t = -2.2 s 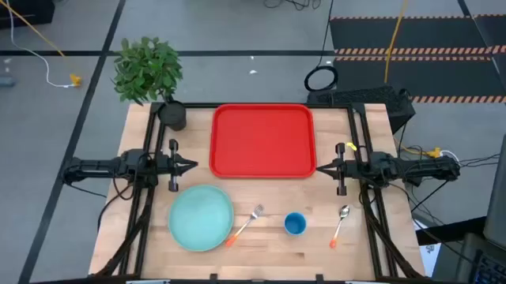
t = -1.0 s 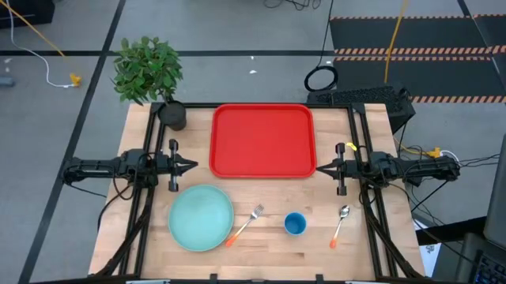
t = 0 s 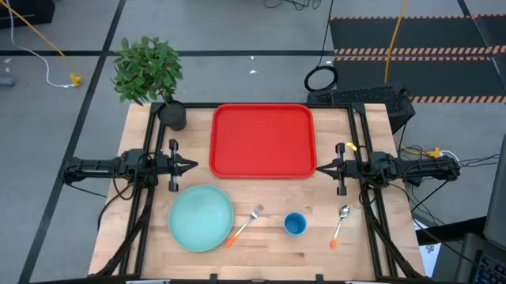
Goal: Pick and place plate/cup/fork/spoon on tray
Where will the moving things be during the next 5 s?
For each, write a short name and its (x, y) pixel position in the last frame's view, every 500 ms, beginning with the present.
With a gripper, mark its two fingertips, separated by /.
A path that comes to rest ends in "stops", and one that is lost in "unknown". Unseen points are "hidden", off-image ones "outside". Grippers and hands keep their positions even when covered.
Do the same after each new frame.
robot's left gripper: (198, 164)/(198, 165) (198, 164)/(198, 165) (198, 164)/(198, 165) (198, 164)/(198, 165) (198, 163)/(198, 165) (198, 163)/(198, 165) (197, 162)/(197, 163) (199, 169)/(199, 170) (202, 173)/(202, 174) (207, 175)/(206, 177) (224, 187)/(223, 188)
robot's right gripper: (315, 171)/(315, 171) (315, 171)/(315, 171) (315, 171)/(315, 171) (320, 176)/(320, 176) (321, 168)/(321, 168) (306, 180)/(306, 180) (305, 204)/(305, 204) (303, 222)/(302, 215) (302, 233)/(300, 223) stops

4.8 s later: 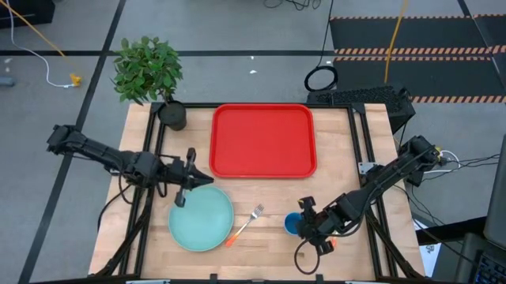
blue cup: (295, 223) (296, 222) (295, 220) (287, 159) (292, 117) hidden hidden (300, 111) stops
robot's left gripper: (215, 181)/(215, 183) (233, 197)/(233, 199) (235, 201)/(235, 203) (236, 199)/(236, 200) (237, 192)/(237, 194) stops
robot's right gripper: (303, 235)/(301, 226) (302, 232)/(301, 229) (299, 229)/(299, 229) (290, 167)/(290, 167) (290, 125)/(290, 125) (295, 111)/(295, 111) (296, 111)/(296, 111) (297, 117)/(297, 116) (297, 115)/(297, 115) stops

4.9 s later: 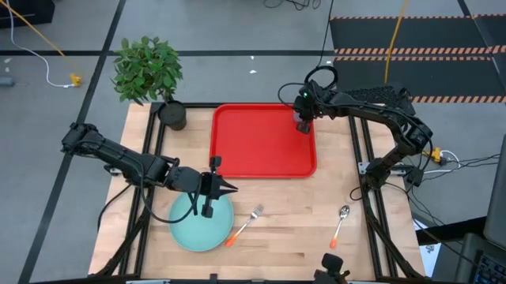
robot's left gripper: (238, 189)/(238, 190) (238, 189)/(238, 190) (238, 189)/(238, 190) (232, 202)/(232, 203) (208, 243)/(208, 244) (193, 258)/(193, 260) (194, 251)/(193, 252) (195, 244)/(193, 255) (192, 247)/(189, 254) stops
robot's right gripper: (299, 114)/(299, 113) (296, 111)/(297, 108) (293, 109)/(297, 102) (295, 157)/(297, 148) (294, 194)/(293, 184) (288, 200)/(288, 190) (285, 207)/(284, 197) stops

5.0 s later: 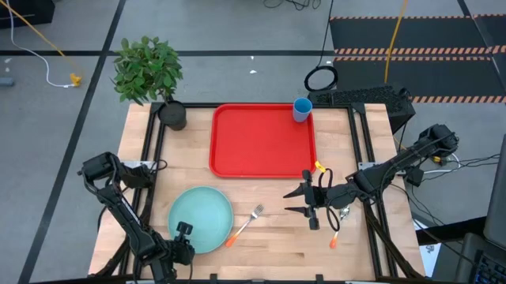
teal plate: (200, 220) (202, 222) (213, 228) (234, 206) (252, 162) (267, 142) (270, 136) (272, 137) stops
robot's left gripper: (192, 249)/(191, 252) (191, 253)/(191, 253) (195, 260)/(195, 260) (216, 235)/(216, 235) (237, 190)/(236, 190) (255, 169)/(255, 170) (258, 162)/(258, 162) (260, 156)/(260, 156) (262, 160)/(262, 160) (263, 160)/(263, 161) (266, 159)/(265, 162)
robot's right gripper: (284, 207)/(283, 197) (284, 207)/(283, 197) (285, 207)/(284, 197) (293, 204)/(292, 195) (304, 188)/(304, 178) (314, 172)/(315, 163) (315, 163)/(318, 154) stops

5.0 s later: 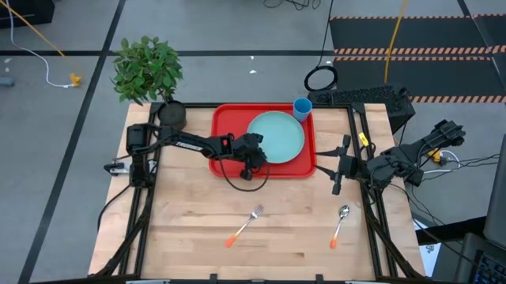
robot's left gripper: (266, 159)/(265, 162) (271, 161)/(271, 164) (266, 169)/(266, 173) (250, 206)/(250, 210) (248, 228)/(248, 232) (250, 217)/(253, 230) (248, 221)/(251, 227) (247, 219)/(249, 224) (248, 219)/(250, 223) (249, 218)/(252, 222) (252, 215)/(252, 216)
robot's right gripper: (313, 165)/(315, 155) (313, 165)/(315, 155) (313, 165)/(315, 156) (313, 165)/(315, 155) (312, 173)/(313, 162) (306, 176)/(307, 166) (301, 182)/(302, 172) stops

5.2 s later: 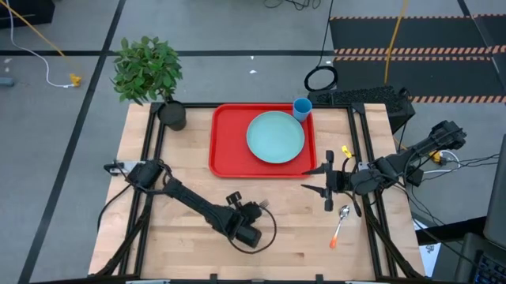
fork with orange handle: (249, 220) hidden hidden hidden (241, 140) (242, 142) (243, 145) stops
robot's left gripper: (253, 211)/(253, 211) (244, 172)/(244, 172) (237, 130)/(237, 130) (243, 124)/(244, 124) (244, 130)/(245, 130) (244, 131)/(244, 131) (243, 134)/(244, 135) (243, 136)/(245, 136) (241, 138)/(243, 139) (241, 136)/(245, 137) (240, 141)/(244, 142)
robot's right gripper: (301, 184)/(302, 174) (303, 182)/(304, 172) (305, 180)/(305, 170) (305, 178)/(306, 168) (304, 172)/(305, 163) stops

